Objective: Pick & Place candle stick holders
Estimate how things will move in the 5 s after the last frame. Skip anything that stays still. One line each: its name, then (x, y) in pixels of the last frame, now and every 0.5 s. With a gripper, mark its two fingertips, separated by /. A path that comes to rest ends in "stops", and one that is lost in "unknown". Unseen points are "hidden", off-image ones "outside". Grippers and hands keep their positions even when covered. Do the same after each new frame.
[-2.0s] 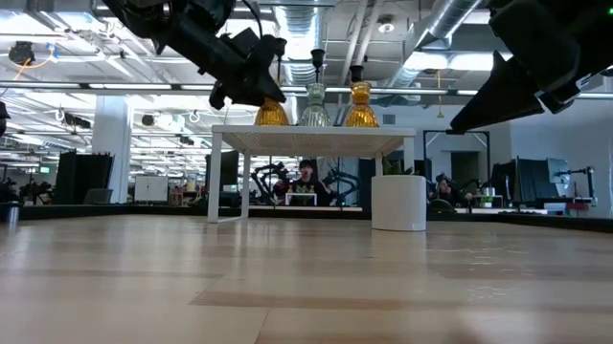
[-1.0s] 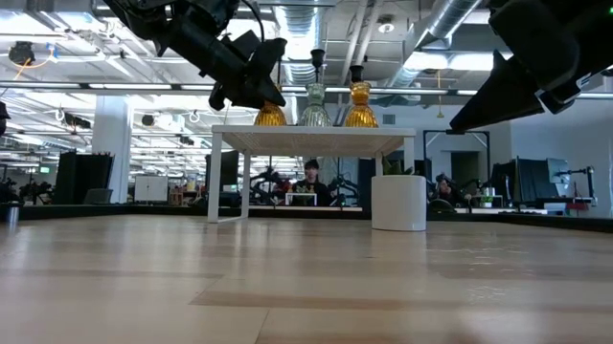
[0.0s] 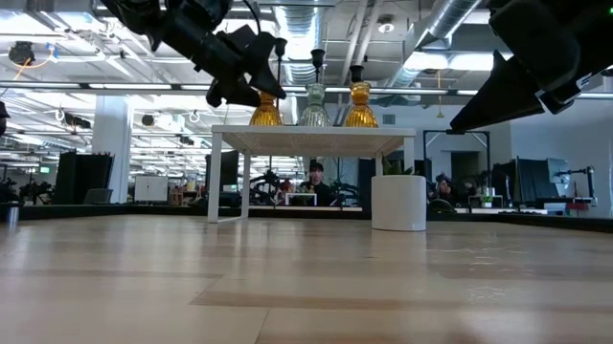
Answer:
robot's left gripper: (270, 107)/(283, 98) (270, 84)/(284, 70) (251, 52)/(257, 31) (230, 35)/(230, 34) (194, 33)/(194, 33) (172, 10)/(172, 10) (170, 11)/(170, 11) (180, 22)/(179, 22) (182, 51)/(182, 51) (178, 91)/(178, 91) (176, 100)/(176, 99)
robot's right gripper: (453, 127)/(453, 127) (453, 127)/(453, 127) (457, 135)/(457, 135) (453, 109)/(453, 109) (456, 40)/(456, 40) (456, 37)/(456, 37) (502, 11)/(502, 11) outside (522, 19)/(522, 19) (519, 44)/(519, 44) (519, 49)/(519, 49)

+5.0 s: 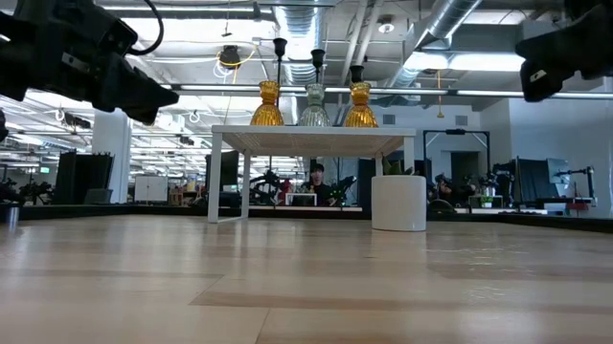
robot's left gripper: (176, 100)/(176, 99) (177, 99)/(176, 99) (176, 89)/(175, 88) (168, 48)/(167, 47) (162, 31)/(161, 30) (162, 62)/(162, 61) (162, 61)/(162, 60) (162, 60)/(162, 59) (162, 60)/(162, 59) (155, 103)/(154, 103) (156, 110)/(155, 109)
robot's right gripper: (519, 49)/(519, 49) (519, 48)/(519, 48) (519, 48)/(519, 48) (519, 48)/(519, 48) (519, 48)/(519, 48) (519, 49)/(519, 49) (519, 49)/(519, 49) (486, 88)/(486, 88) stops

